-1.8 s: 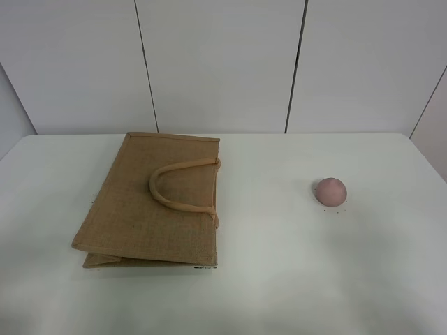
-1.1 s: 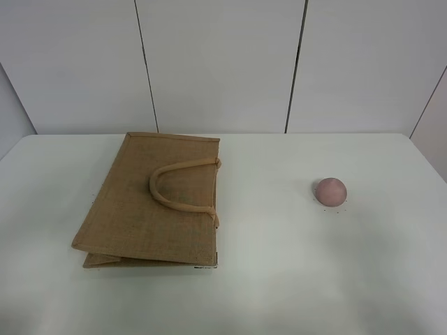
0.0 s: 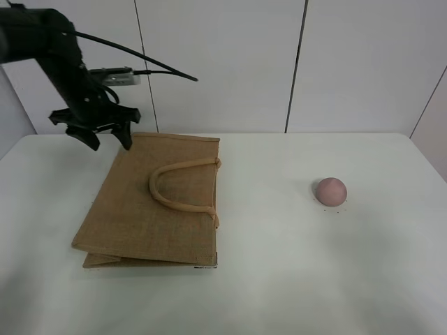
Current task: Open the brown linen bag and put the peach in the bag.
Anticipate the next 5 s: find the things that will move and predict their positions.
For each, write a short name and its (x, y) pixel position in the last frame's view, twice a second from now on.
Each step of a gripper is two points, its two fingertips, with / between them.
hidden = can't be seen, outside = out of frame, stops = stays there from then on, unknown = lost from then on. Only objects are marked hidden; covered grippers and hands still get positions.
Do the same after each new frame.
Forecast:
brown linen bag: (156, 201) (156, 201) (157, 203) (158, 198) (160, 190) (169, 173) stops
pink peach: (331, 192) (331, 192) (331, 192) (331, 192) (331, 192) (331, 192) (331, 192) (331, 192) (331, 192) (331, 181) (295, 106)
left gripper: (96, 150)/(128, 149) (137, 183)/(166, 185) (146, 196)/(170, 198) (145, 139)/(160, 141) (140, 82)/(148, 84) (119, 35)/(128, 37) stops
right gripper: outside outside outside outside outside outside (347, 165)/(390, 168) (315, 175)/(356, 172) (310, 193)/(348, 190) (319, 185)/(340, 178) (287, 108)/(302, 99)

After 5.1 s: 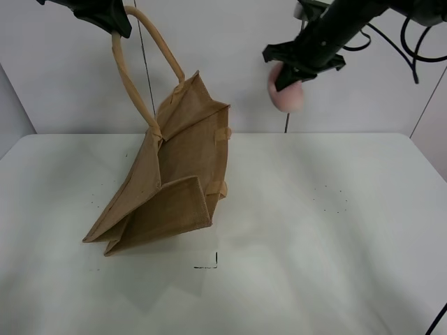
brown linen bag: (171, 172) (171, 172) (171, 172) (173, 177) (172, 176) (172, 176) (172, 176) (172, 176) (172, 176) (174, 181) (176, 188)
pink peach: (286, 89) (200, 136) (173, 165) (161, 179) (160, 178) (160, 177) (160, 177) (160, 177) (160, 177) hidden hidden
left gripper: (119, 35)/(129, 37) (120, 35)/(129, 38) (120, 35)/(129, 38) (121, 35)/(130, 38) (121, 35)/(130, 38) (121, 35)/(130, 38) (121, 35)/(130, 38) (121, 35)/(130, 38) (121, 35)/(130, 38) (130, 69)/(143, 71) (141, 110)/(158, 112)
right gripper: (278, 91)/(294, 82) (191, 135)/(203, 128) (163, 164)/(177, 158) (169, 167)/(163, 158) (213, 150)/(235, 140) (279, 133)/(317, 127) (323, 134)/(365, 134) (365, 167)/(417, 164) (418, 265)/(444, 267) outside outside

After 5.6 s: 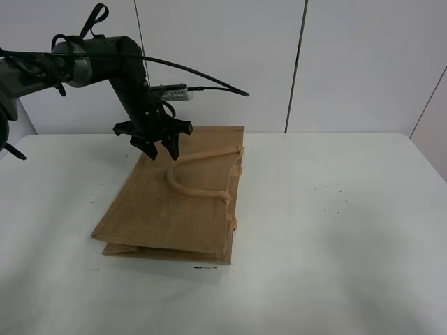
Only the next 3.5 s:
left gripper: (154, 159)/(176, 160) (129, 158)/(157, 159) (76, 157)/(106, 155) outside outside outside outside outside

